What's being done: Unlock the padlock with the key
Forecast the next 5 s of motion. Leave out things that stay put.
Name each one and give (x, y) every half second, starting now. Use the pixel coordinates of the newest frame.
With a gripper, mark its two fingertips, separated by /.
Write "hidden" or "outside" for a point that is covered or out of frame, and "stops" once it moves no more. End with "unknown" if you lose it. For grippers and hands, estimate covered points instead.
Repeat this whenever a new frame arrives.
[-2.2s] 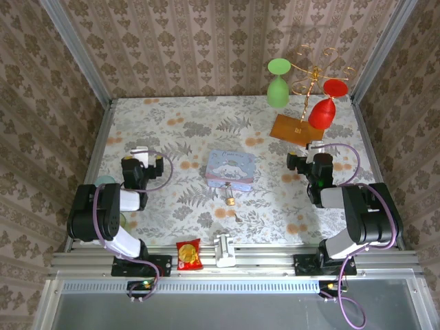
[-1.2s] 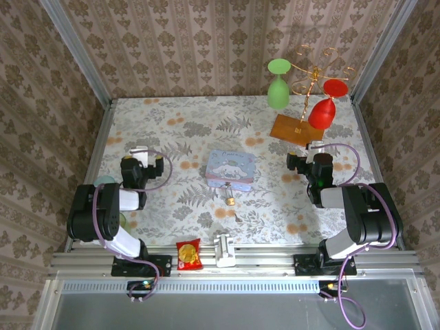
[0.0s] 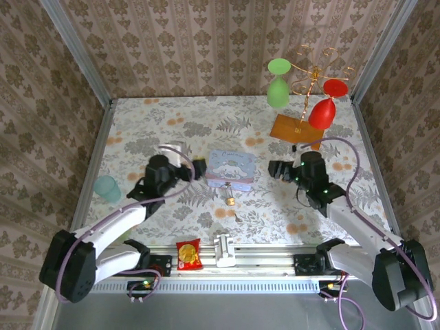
small silver key: (238, 219) hidden hidden hidden hidden hidden hidden hidden hidden (225, 184) (222, 185)
robot's left gripper: (181, 154)/(203, 157) (210, 189)/(230, 193) (205, 198)/(225, 199) (199, 197)/(218, 198) (197, 198)/(217, 198) (197, 199)/(217, 199) (200, 198)/(218, 197) (212, 196)/(224, 189) (225, 185)/(228, 172) (227, 181)/(225, 167) (219, 178)/(218, 168)
robot's right gripper: (272, 162)/(291, 162) (245, 212)/(257, 210) (237, 219)/(246, 218) (234, 219)/(243, 219) (238, 219)/(243, 220) (239, 219)/(243, 219) (241, 218)/(241, 218) (239, 196)/(239, 196) (234, 182)/(234, 182) (223, 174)/(223, 174) (223, 179)/(224, 179)

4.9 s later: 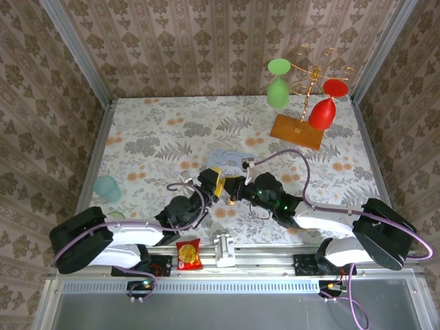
small silver key: (222, 185) hidden hidden hidden hidden (258, 217) hidden hidden hidden hidden hidden
robot's left gripper: (221, 179)/(220, 169) (217, 181)/(218, 171) (223, 185)/(225, 181) (230, 187)/(233, 185) (224, 190)/(230, 187) (212, 183)/(219, 182) (214, 189)/(222, 188) (217, 189)/(226, 188) stops
robot's right gripper: (223, 179)/(223, 179) (224, 180)/(224, 180) (228, 182)/(229, 182) (237, 181)/(238, 181) (237, 176)/(238, 176) (255, 196)/(255, 196) (263, 207)/(263, 207) (258, 210)/(258, 210) (258, 213)/(263, 213) (258, 214)/(263, 213) (258, 212)/(258, 212)

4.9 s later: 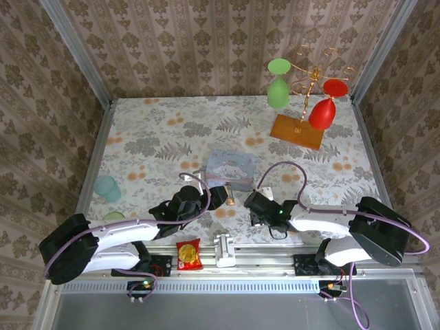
small silver key: hidden hidden (238, 185) (225, 185) (222, 187) (224, 190) (226, 191) (227, 185) (228, 180) hidden hidden
robot's left gripper: (217, 190)/(226, 189) (225, 192)/(235, 190) (232, 187)/(234, 177) (225, 182)/(221, 170) (224, 183)/(221, 172) (225, 182)/(223, 176) (225, 181)/(225, 179) (225, 180)/(225, 180) (229, 168)/(229, 168) (231, 169)/(232, 169) (231, 166)/(231, 166)
robot's right gripper: (258, 212)/(258, 212) (256, 202)/(256, 202) (240, 176)/(241, 176) (226, 172)/(226, 172) (222, 184)/(222, 184) (224, 185)/(224, 185) (225, 186)/(225, 186) (226, 187)/(226, 187) (236, 179)/(244, 177) (225, 187)/(226, 184) (225, 184)/(225, 182)

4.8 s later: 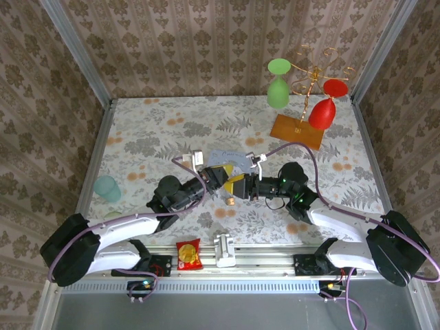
small silver key: hidden hidden (228, 181) (227, 181) (226, 181) (226, 181) (226, 184) (241, 186) (245, 188) (248, 184) (251, 186)
robot's left gripper: (232, 166)/(232, 166) (231, 166)/(231, 166) (229, 167)/(229, 167) (229, 168)/(229, 168) (228, 168)/(228, 168) (228, 168)/(228, 168) (210, 165)/(219, 164) (206, 177)/(219, 173) (220, 193)/(232, 190) (227, 191)/(235, 190) (233, 194)/(240, 192)
robot's right gripper: (224, 186)/(225, 184) (227, 184)/(227, 183) (230, 186)/(230, 185) (228, 187)/(230, 185) (226, 184)/(228, 182) (227, 182)/(227, 181) (228, 182)/(228, 182) (246, 185)/(246, 185) (247, 189)/(248, 189) (251, 183)/(251, 183) (253, 186)/(253, 186)

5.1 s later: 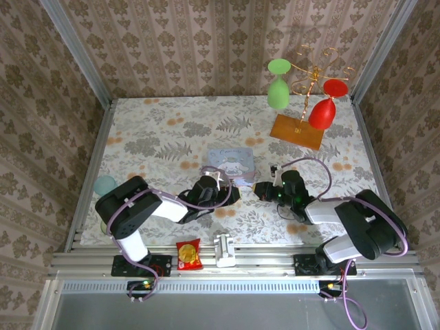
small silver key: (251, 187) (254, 190) (256, 191) (256, 196) (252, 199) (249, 196) (248, 192) (247, 189) stops
robot's right gripper: (254, 186)/(254, 186) (258, 189)/(258, 189) (259, 190)/(259, 190) (259, 194)/(259, 194) (256, 199)/(256, 199) (252, 195)/(252, 195) (251, 191)/(251, 191) stops

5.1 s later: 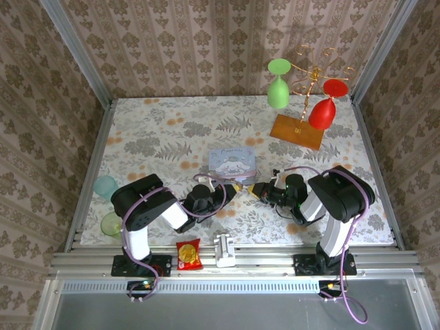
small silver key: (245, 188) (244, 187) (243, 187) (242, 187) (241, 187) (241, 187) (242, 185) (244, 181) (243, 179) hidden hidden
brass padlock: (238, 184) (237, 184) (236, 183) (235, 182) (235, 182) (235, 181) (237, 180) (239, 177) (241, 176) (242, 177) (244, 180)
blue cartoon tin box: (232, 166) (233, 166) (234, 166) (235, 165) (236, 164) (236, 164) (238, 163) (239, 160) (240, 159) (241, 160) (243, 162)
robot's left gripper: (238, 188)/(238, 188) (237, 188)/(237, 188) (236, 188)/(237, 187) (234, 187)/(237, 184) (237, 184)/(239, 182) (237, 183)/(238, 183) (239, 183)/(240, 182) (242, 180)/(243, 179) (242, 177)/(243, 176) (243, 180)/(244, 180) (243, 183)/(246, 180)
robot's right gripper: (249, 188)/(249, 188) (247, 187)/(247, 187) (246, 187)/(246, 187) (245, 188)/(245, 188) (243, 189)/(243, 189) (243, 188)/(243, 189) (246, 185)/(246, 186) (248, 182)/(248, 182) (245, 177)/(246, 178) (246, 180)/(246, 182) (246, 185)/(246, 185)

